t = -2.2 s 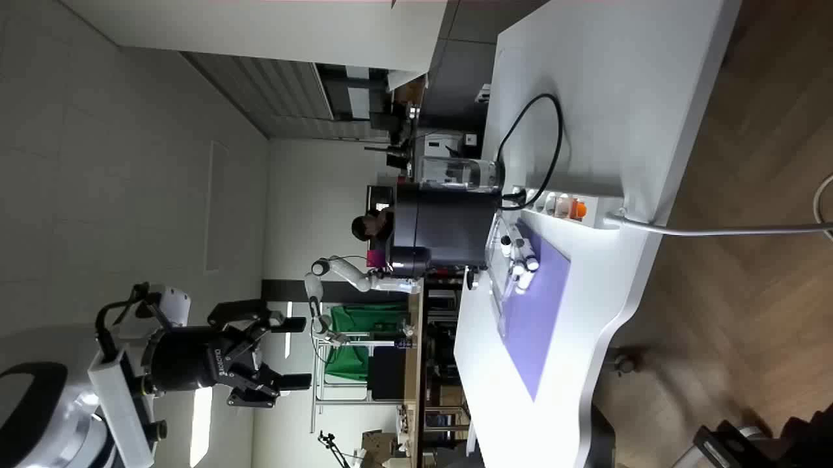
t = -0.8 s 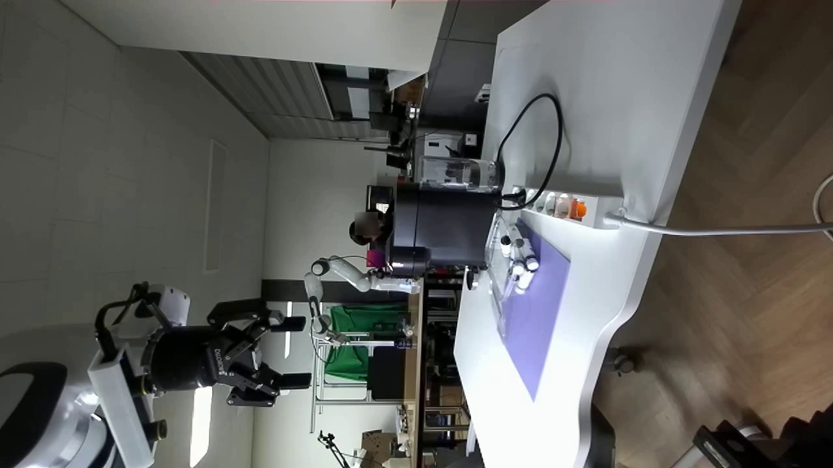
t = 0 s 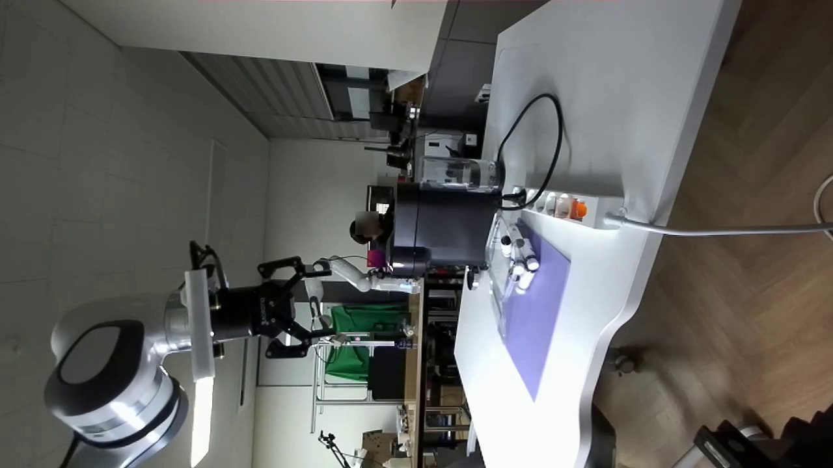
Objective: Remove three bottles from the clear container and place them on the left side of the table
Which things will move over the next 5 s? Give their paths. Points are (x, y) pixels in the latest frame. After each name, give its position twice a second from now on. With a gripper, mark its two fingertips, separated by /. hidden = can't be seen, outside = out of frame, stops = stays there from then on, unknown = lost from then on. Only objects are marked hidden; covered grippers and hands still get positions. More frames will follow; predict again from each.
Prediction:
gripper: (329, 274)/(334, 328) (355, 261)/(359, 306) (370, 260)/(373, 300) (369, 260)/(372, 300) (370, 260)/(374, 299) (383, 252)/(394, 284) (417, 245)/(432, 272) (450, 241)/(465, 270) (473, 236)/(487, 266) (489, 234)/(501, 265) (503, 236)/(512, 264)

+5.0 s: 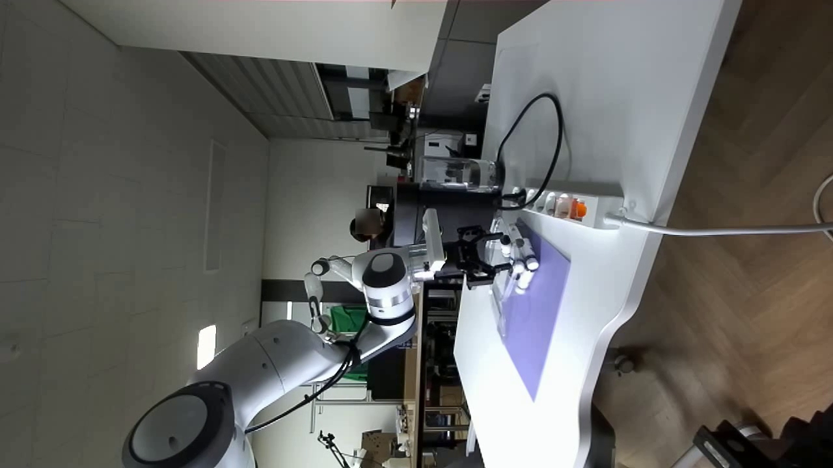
small bottle with dark cap: (508, 247) (509, 248) (492, 290) (474, 334) (459, 371) (466, 368) (473, 365) (484, 361) (493, 359) stops
gripper: (503, 236)/(512, 264) (509, 242)/(513, 254) (477, 249)/(479, 258) (439, 298)/(439, 307) (464, 373)/(462, 384) (465, 369)/(464, 380) (468, 368)/(467, 379) (489, 353)/(486, 362) (496, 354)/(492, 361) (490, 355)/(481, 373) (457, 324)/(452, 354)

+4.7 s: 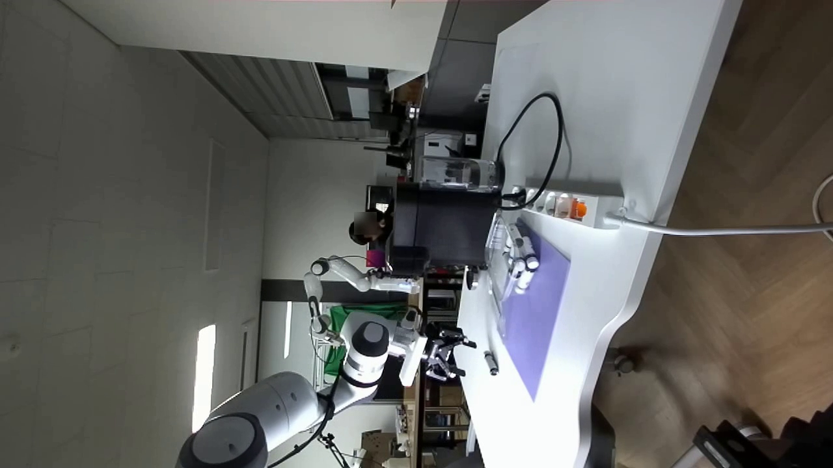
gripper: (475, 346)/(466, 371) (449, 300)/(449, 332) (458, 256)/(464, 293) (477, 254)/(480, 291) (480, 247)/(481, 282) (491, 240)/(489, 275) (505, 244)/(501, 279) (517, 252)/(514, 276) (515, 260)/(514, 269) stops

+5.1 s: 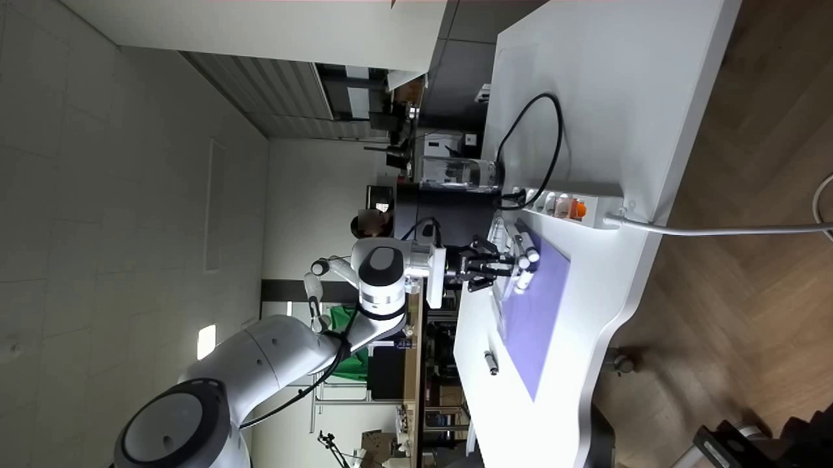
small bottle with dark cap: (513, 268) (496, 291) (479, 314) (469, 333) (482, 335) (489, 336) stops
gripper: (517, 261)/(515, 273) (497, 268)/(496, 278) (446, 310)/(446, 319) (474, 328)/(474, 337) (482, 333)/(481, 341) (492, 332)/(490, 340) (494, 333)/(489, 348) (472, 316)/(466, 345) (460, 271)/(462, 306) (455, 238)/(461, 276) (469, 234)/(471, 271)

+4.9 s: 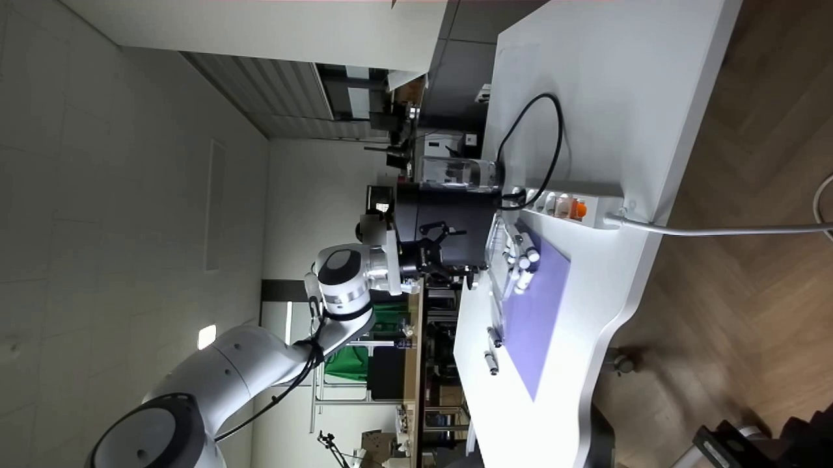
small bottle with white cap: (519, 259) (519, 259) (519, 259) (519, 259) (519, 259) (519, 259) (517, 260) (507, 263) (498, 266) (489, 280) (479, 316)
gripper: (467, 233)/(471, 270) (475, 243)/(473, 278) (476, 244)/(473, 280) (491, 245)/(485, 280) (509, 246)/(498, 280) (520, 248)/(507, 282) (524, 250)/(510, 283) (526, 258)/(518, 278) (523, 262)/(518, 272) (487, 267)/(484, 276) (484, 310)/(482, 320)

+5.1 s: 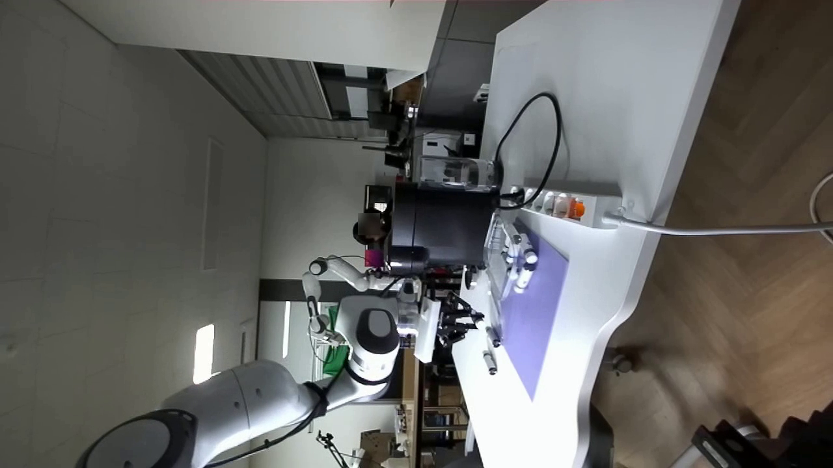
small bottle with white cap: (478, 321) (480, 342) (482, 346) (482, 347) (480, 351) (478, 355) (482, 355) (486, 355) (489, 355) stops
gripper: (484, 316)/(482, 325) (484, 335)/(482, 345) (486, 339)/(485, 349) (486, 339)/(485, 349) (484, 345)/(482, 355) (480, 350)/(479, 359) (484, 352)/(482, 361) (488, 349)/(486, 358) (493, 349)/(490, 358) stops

